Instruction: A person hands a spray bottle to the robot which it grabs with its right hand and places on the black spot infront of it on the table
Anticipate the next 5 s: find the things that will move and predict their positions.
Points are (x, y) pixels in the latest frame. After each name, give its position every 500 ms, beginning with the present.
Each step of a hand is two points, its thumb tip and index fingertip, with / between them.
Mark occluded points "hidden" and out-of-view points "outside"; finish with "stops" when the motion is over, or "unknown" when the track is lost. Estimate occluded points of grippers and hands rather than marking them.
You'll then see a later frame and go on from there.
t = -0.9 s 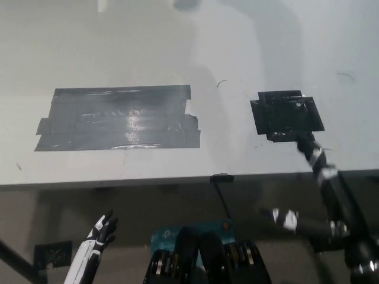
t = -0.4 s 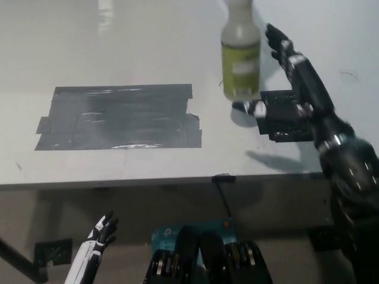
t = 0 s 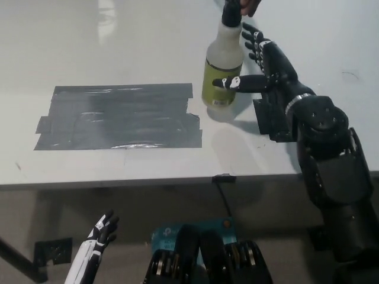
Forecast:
spray bottle with green label: (224, 59) (227, 56) (215, 49) (233, 51) (290, 46) (300, 65) (287, 75) (267, 80) (282, 75) (274, 75) (267, 76)
left robot hand: (115, 237)/(113, 211) (115, 234)/(113, 209) (115, 229)/(113, 204) (115, 230)/(113, 204) (115, 231)/(112, 205) (114, 231)/(111, 205) (114, 230)/(111, 205) (113, 230)/(110, 205) (112, 229)/(109, 204) (112, 227)/(108, 201) (110, 221)/(106, 197)
right robot hand: (213, 82)/(243, 23) (198, 76)/(236, 33) (192, 69)/(218, 44) (210, 71)/(235, 50) (264, 60)/(296, 46) (273, 82)/(305, 71) (261, 93)/(292, 81) (250, 111)/(275, 65) (282, 89)/(315, 39) (309, 103)/(345, 35) (310, 206)/(353, 111)
human hand: (240, 5)/(243, 13) (240, 5)/(249, 7) outside outside outside outside outside outside outside outside outside

